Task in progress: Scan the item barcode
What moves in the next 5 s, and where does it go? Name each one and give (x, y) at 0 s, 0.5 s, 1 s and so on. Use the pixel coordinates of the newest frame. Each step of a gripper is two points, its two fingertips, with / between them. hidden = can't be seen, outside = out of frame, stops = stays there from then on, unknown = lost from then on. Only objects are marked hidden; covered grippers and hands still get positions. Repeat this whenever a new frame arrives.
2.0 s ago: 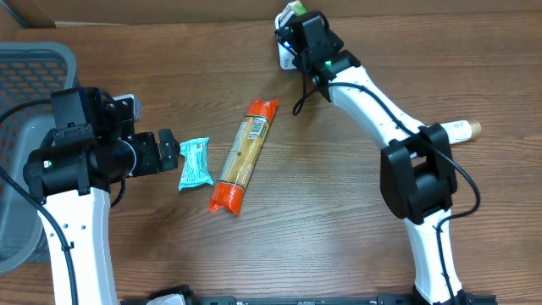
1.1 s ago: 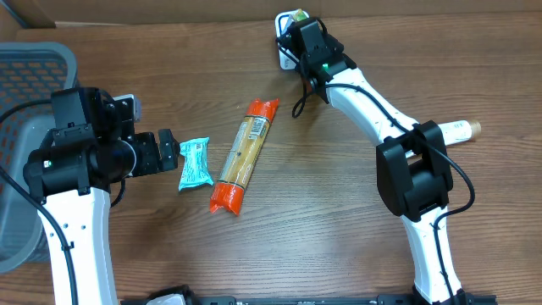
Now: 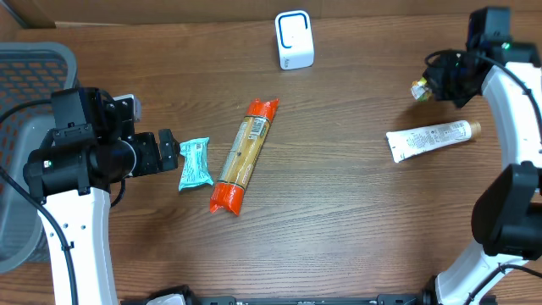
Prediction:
green snack packet: (432, 86) (432, 110) stops
spaghetti pack with orange ends: (245, 156) (245, 156) (245, 156) (245, 156) (245, 156) (245, 156) (258, 157) (276, 158) (285, 160) (271, 164) (268, 165)
white tube with gold cap: (433, 140) (437, 148) (443, 161) stops
robot's right gripper: (429, 84)/(429, 85) (423, 111)/(431, 123) (411, 93)/(439, 121) (297, 109)/(330, 122) (236, 146)/(269, 154) (234, 152)/(255, 158) (246, 156)/(251, 158) (280, 153)/(283, 154) (279, 156)/(287, 156) (269, 170)/(283, 171) (268, 174)/(269, 174)

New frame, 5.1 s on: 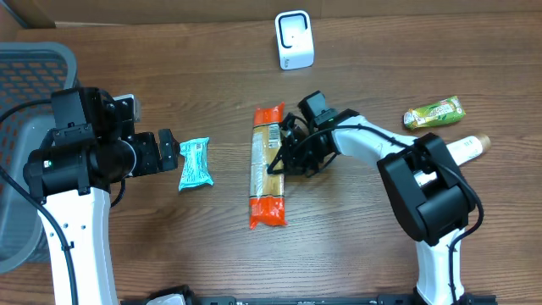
spaghetti pack with orange ends: (268, 165) (283, 142) (302, 109) (336, 30) (340, 13) (330, 30) (335, 25) (321, 27) (310, 31) (320, 40) (355, 70)
robot's right gripper: (272, 173)/(273, 173) (289, 146)/(290, 146) (304, 139)/(306, 139) (341, 18)/(344, 17) (342, 16)/(344, 15) (342, 38)/(343, 37) (345, 35)/(346, 34) (324, 35)/(324, 34) (327, 34)/(327, 33) (333, 46)/(334, 44) (368, 77)/(370, 76)

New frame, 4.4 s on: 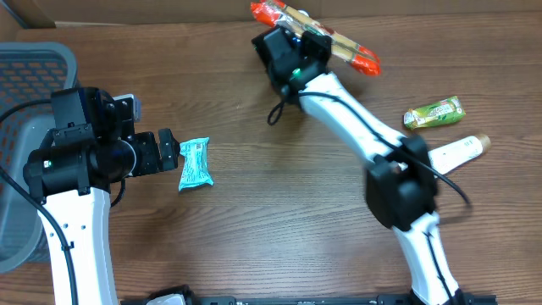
spaghetti pack with orange ends: (316, 36) (350, 66) (385, 96) (410, 109) (431, 113) (451, 117) (451, 127) (441, 138) stops
robot's right gripper: (330, 44)/(331, 42) (360, 71)/(362, 70) (392, 104)/(394, 105) (393, 115)/(395, 116) (400, 120)/(402, 121) (444, 113)/(446, 115) (432, 122)/(443, 134) (351, 93)/(377, 101) (231, 127)/(256, 121) (201, 159)/(222, 150) (194, 174)/(211, 163)

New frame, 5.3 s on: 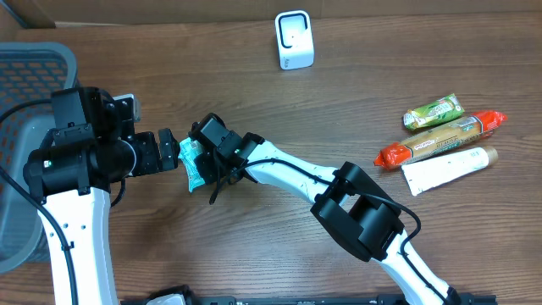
teal packet: (196, 163) (222, 158) (278, 145) (299, 140) (299, 140) (299, 140) (300, 139) (306, 144) (307, 147) (307, 147) (299, 144)
robot's right gripper: (202, 169)/(209, 165) (224, 170)/(224, 170) (293, 151)/(306, 151) (304, 126)/(320, 125) (283, 130)/(293, 129) (293, 126)/(295, 126) (291, 128)/(294, 128) (283, 133)/(303, 132) (313, 112)/(343, 117) (318, 148)/(340, 160) (316, 151)/(321, 154)

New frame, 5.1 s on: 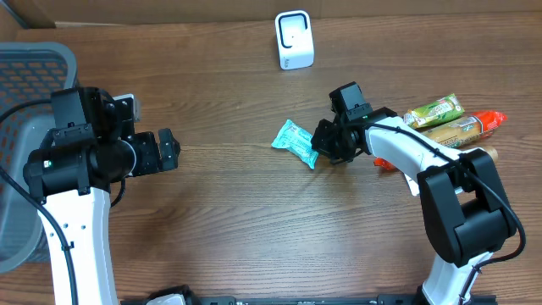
teal packet: (297, 143) (303, 154) (303, 155) (299, 156) (302, 140) (316, 99) (331, 59) (320, 24) (294, 9) (299, 13) (300, 14)
robot's right gripper: (315, 148)/(315, 149) (316, 151)/(328, 149) (309, 149)/(329, 151) (313, 152)/(314, 152) (312, 133)/(312, 133) (329, 123)/(329, 123) (346, 112)/(346, 112) (340, 21)/(340, 21) outside (297, 13)/(297, 13) (296, 14)/(296, 13)

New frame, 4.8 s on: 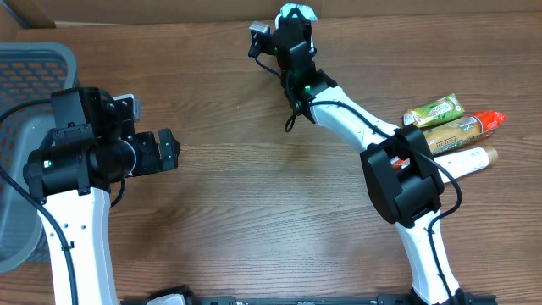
teal packet: (297, 15) (305, 13) (298, 15) (342, 50) (400, 93) (435, 136) (437, 160) stops
robot's right gripper: (297, 12)/(297, 12) (302, 11)/(302, 11) (301, 7)/(301, 7) (316, 25)/(316, 25) (424, 81)/(424, 81) (451, 138)/(465, 151) (439, 120)/(459, 136) (372, 140)/(417, 137) (382, 186)/(428, 180) (382, 163)/(429, 155) (404, 129)/(458, 119)

